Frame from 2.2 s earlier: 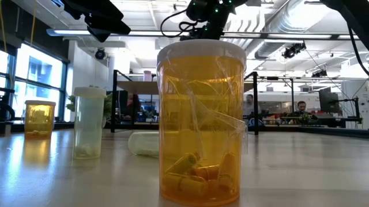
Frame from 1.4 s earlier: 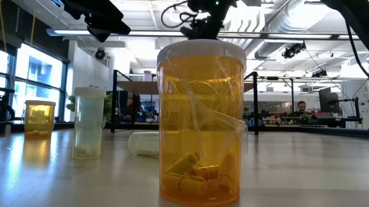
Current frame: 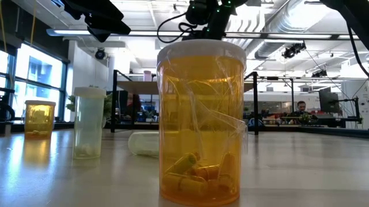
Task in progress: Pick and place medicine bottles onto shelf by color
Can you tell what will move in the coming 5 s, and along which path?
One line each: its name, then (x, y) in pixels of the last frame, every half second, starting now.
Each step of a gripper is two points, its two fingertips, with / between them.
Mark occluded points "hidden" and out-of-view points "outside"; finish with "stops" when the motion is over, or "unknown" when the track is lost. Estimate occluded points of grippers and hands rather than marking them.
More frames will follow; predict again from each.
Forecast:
robot's left gripper: (130, 31)/(124, 20) (130, 31)/(124, 20) (130, 32)/(124, 20) (129, 32)/(123, 20) (128, 34)/(122, 22) (130, 42)/(125, 32) (137, 63)/(133, 56) (157, 77)/(157, 74) (174, 77)/(174, 71) (173, 100)/(171, 99) (178, 109)/(178, 109)
robot's right gripper: (195, 74)/(202, 76) (196, 73)/(203, 76) (200, 61)/(206, 63) (218, 56)/(221, 57) (243, 48)/(245, 48) (248, 45)/(250, 48) (249, 66)/(251, 67) (248, 61)/(251, 63) stops

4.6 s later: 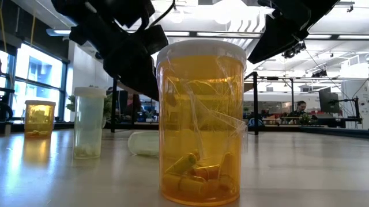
robot's left gripper: (173, 104)/(172, 104) (180, 107)/(180, 106) (183, 103)/(184, 102) (186, 111)/(187, 111) (188, 117)/(190, 118) (187, 118)/(188, 119) (187, 119)/(188, 119) (189, 86)/(189, 85) (167, 51)/(168, 50) (147, 58)/(151, 58) (145, 62)/(149, 62)

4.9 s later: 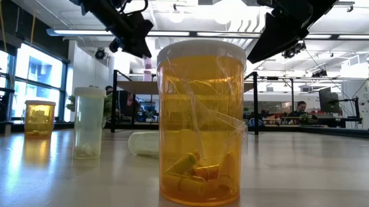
pink pill bottle: (147, 61) (146, 68) (145, 74) stops
robot's left gripper: (146, 57)/(149, 56) (143, 71)/(147, 71) (142, 73)/(146, 73) (142, 74)/(146, 73) (143, 73)/(147, 73) (141, 74)/(148, 73) (138, 62)/(145, 61) (134, 53)/(139, 50) (128, 55)/(131, 50) (126, 50)/(126, 43) (107, 43)/(103, 33)
robot's right gripper: (248, 61)/(250, 63) (249, 61)/(251, 64) (249, 61)/(251, 63) (248, 61)/(250, 63) (248, 61)/(250, 63) (248, 61)/(250, 63) (248, 61)/(250, 63) (246, 58)/(248, 61) (234, 42)/(236, 48) (204, 19)/(206, 26) (177, 6)/(180, 18)

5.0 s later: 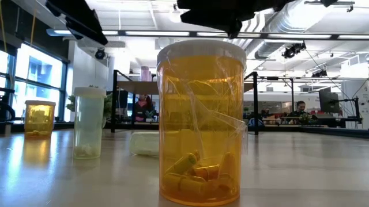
pale green pill bottle: (89, 122) (89, 122) (89, 122) (89, 122) (89, 122) (89, 122) (89, 122) (89, 122) (109, 70) (136, 31) (163, 29)
robot's left gripper: (107, 43)/(103, 33) (99, 37)/(92, 25) (101, 29)/(93, 15) (101, 28)/(94, 14) (101, 28)/(93, 14) (101, 29)/(93, 15) (101, 29)/(93, 15) (101, 29)/(93, 15) (99, 20)/(93, 6) (97, 9)/outside (97, 9)/outside
robot's right gripper: (177, 6)/(180, 18) outside/(157, 8) outside/(137, 12) (83, 47)/(90, 63) (72, 77)/(81, 87) (76, 94)/(84, 100) (72, 99)/(81, 104) (76, 102)/(80, 105) (97, 61)/(98, 66) (137, 6)/(140, 9) (175, 14)/(179, 17)

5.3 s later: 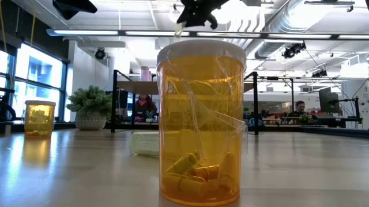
robot's left gripper: (96, 10)/outside (95, 12)/outside (95, 12)/outside (95, 12)/outside (95, 13)/outside (91, 15)/outside (42, 41)/(26, 22) outside outside outside outside
robot's right gripper: (178, 23)/(182, 26) (166, 55)/(169, 57) (165, 70)/(168, 71) (165, 71)/(168, 72) (162, 66)/(168, 69) (162, 43)/(168, 47) (175, 38)/(179, 43) (183, 23)/(186, 29) stops

